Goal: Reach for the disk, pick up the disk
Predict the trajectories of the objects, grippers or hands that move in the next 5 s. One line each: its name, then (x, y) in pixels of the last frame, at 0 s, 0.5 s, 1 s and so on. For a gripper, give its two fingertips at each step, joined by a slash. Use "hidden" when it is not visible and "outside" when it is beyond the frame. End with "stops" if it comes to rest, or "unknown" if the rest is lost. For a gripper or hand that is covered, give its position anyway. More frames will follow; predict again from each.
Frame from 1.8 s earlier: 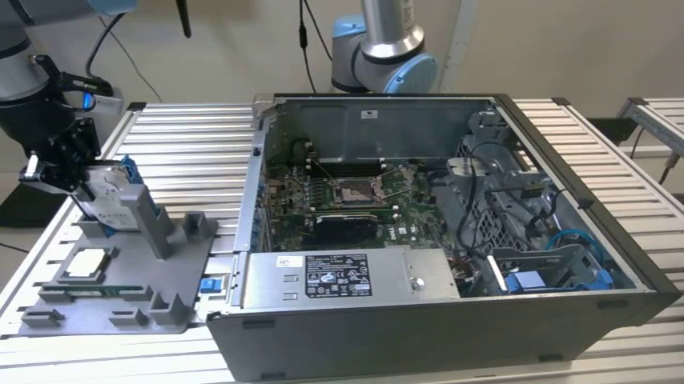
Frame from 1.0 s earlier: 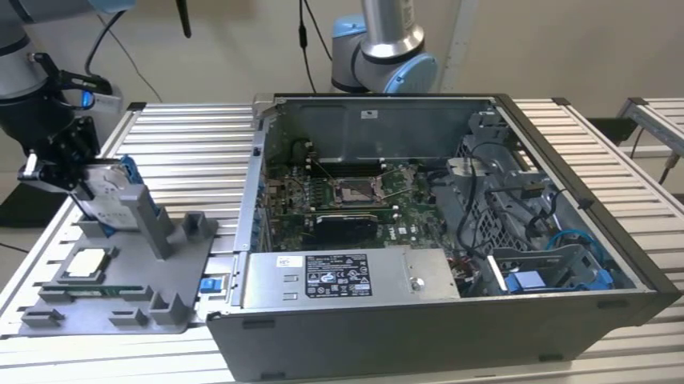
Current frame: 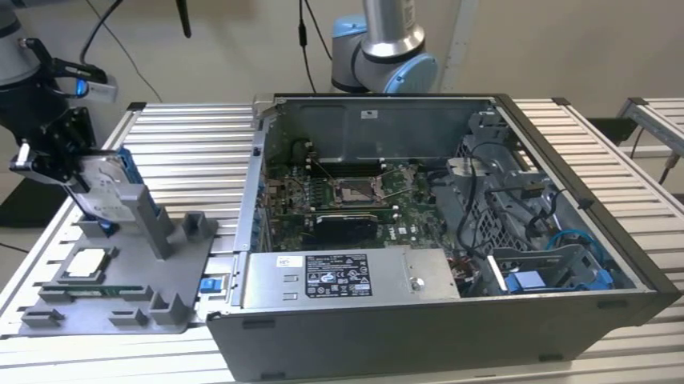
hard disk in blue caddy: (109, 189) (108, 187) (106, 185) (105, 181) (103, 178) (101, 174) (99, 171) (97, 167) (94, 164) (93, 160) (91, 157)
gripper: (89, 185)/(89, 185) (88, 183)/(88, 183) (86, 180)/(86, 180) (85, 178)/(85, 178) (82, 174)/(82, 174) (80, 171)/(80, 171) (78, 168)/(78, 168) (76, 164)/(76, 164) (74, 161)/(74, 161) (72, 158)/(72, 158) (70, 155)/(70, 155)

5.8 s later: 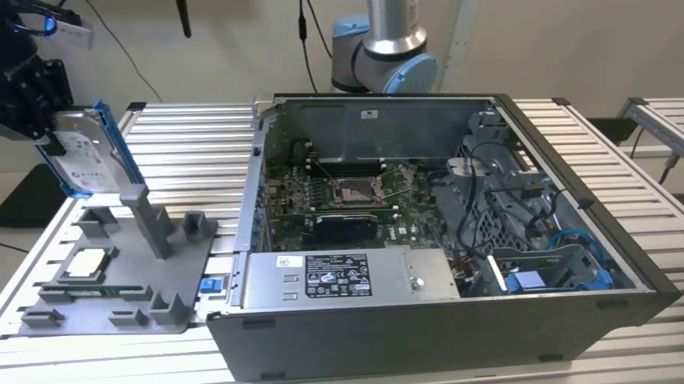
hard disk in blue caddy: (89, 151) (85, 145) (82, 139) (79, 133) (76, 129) (75, 125) (73, 123) (70, 117) (65, 108) (60, 98) (56, 89)
gripper: (66, 148)/(66, 148) (62, 142)/(62, 142) (58, 136)/(58, 136) (54, 130)/(54, 130) (51, 125)/(51, 125) (49, 122)/(49, 122) (47, 118)/(47, 118) (42, 111)/(42, 111) (38, 103)/(38, 103) (32, 95)/(32, 95) (26, 85)/(26, 85)

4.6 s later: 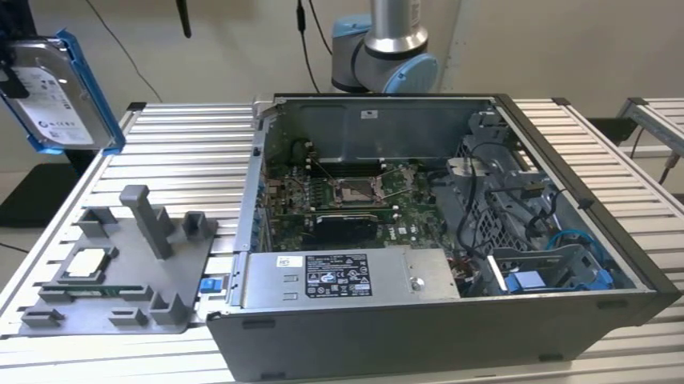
hard disk in blue caddy: (59, 96) (55, 88) (51, 80) (47, 71) (43, 63) (41, 59) (41, 58) (41, 57) (41, 57) (42, 57) (51, 56)
gripper: (31, 93)/(31, 93) (25, 83)/(25, 83) (19, 74)/(19, 74) (14, 65)/(14, 65) (8, 56)/(8, 56) (6, 53)/(6, 53) (5, 52)/(5, 52) (4, 50)/(4, 50) (4, 49)/(4, 49) (5, 49)/(5, 49) (16, 49)/(16, 49)

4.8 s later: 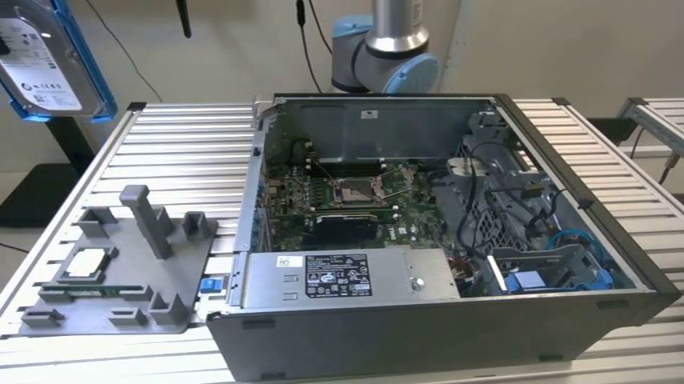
hard disk in blue caddy: (46, 57) (59, 55) (73, 55) (88, 55) (103, 55) (117, 55) (131, 55) (144, 55) (160, 55) (177, 55) (194, 55)
gripper: (10, 49)/(10, 49) (24, 49)/(24, 49) (39, 49)/(39, 49) (55, 49)/(55, 49) (71, 49)/(71, 49) (85, 48)/(85, 48) (99, 48)/(99, 48) (113, 48)/(113, 48) (129, 48)/(129, 48) (149, 48)/(149, 48) (168, 48)/(168, 48)

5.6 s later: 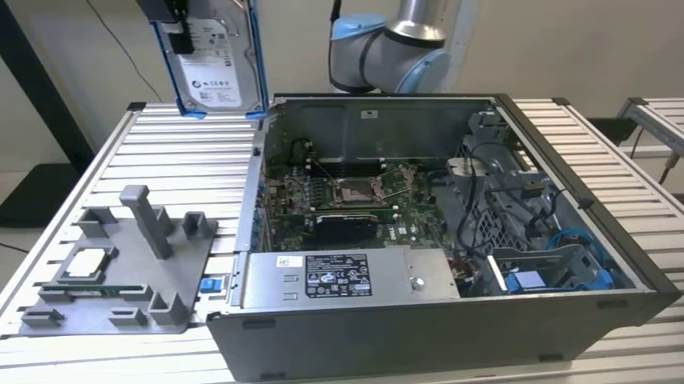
hard disk in blue caddy: (215, 55) (231, 55) (247, 54) (263, 54) (279, 54) (296, 54) (312, 53) (328, 53) (344, 53) (360, 52) (377, 52)
gripper: (188, 48)/(188, 48) (204, 48)/(204, 48) (221, 47)/(221, 47) (238, 47)/(238, 47) (255, 47)/(255, 47) (272, 47)/(272, 47) (288, 47)/(288, 47) (304, 47)/(304, 47) (321, 47)/(321, 47) (339, 47)/(339, 47) (356, 47)/(356, 47)

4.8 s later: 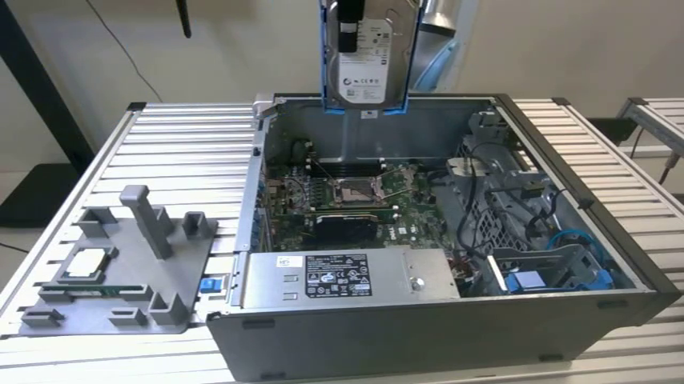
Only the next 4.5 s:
hard disk in blue caddy: (370, 52) (387, 52) (405, 52) (421, 52) (437, 51) (452, 51) (467, 51) (480, 51) (497, 51) (514, 50)
gripper: (349, 47)/(349, 47) (366, 47)/(366, 47) (382, 47)/(382, 47) (398, 46)/(398, 46) (414, 46)/(414, 46) (429, 46)/(429, 46) (442, 46)/(442, 46) (455, 46)/(455, 46) (471, 46)/(471, 46) (487, 46)/(487, 46)

